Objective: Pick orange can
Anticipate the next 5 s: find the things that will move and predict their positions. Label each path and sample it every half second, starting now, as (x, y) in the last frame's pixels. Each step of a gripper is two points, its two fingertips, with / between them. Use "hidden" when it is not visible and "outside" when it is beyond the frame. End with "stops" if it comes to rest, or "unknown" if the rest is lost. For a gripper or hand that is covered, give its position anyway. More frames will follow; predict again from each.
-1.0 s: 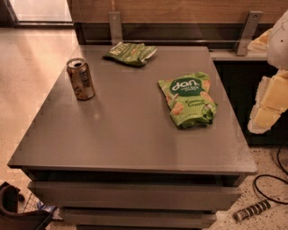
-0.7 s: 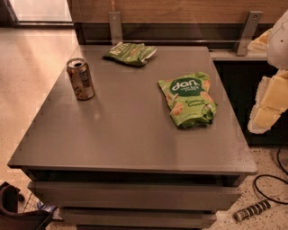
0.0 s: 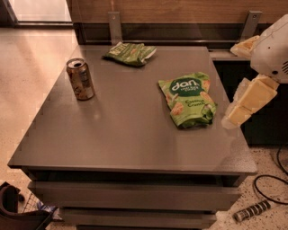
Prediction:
robot gripper: (225, 124)/(232, 49) (184, 117)/(201, 45) (154, 114)/(181, 44) (138, 113)/(173, 47) (131, 111)/(167, 49) (109, 105)/(147, 50) (87, 99)/(126, 51) (74, 100)/(113, 54) (64, 99)/(103, 56) (60, 93)/(88, 62) (59, 89)/(80, 66)

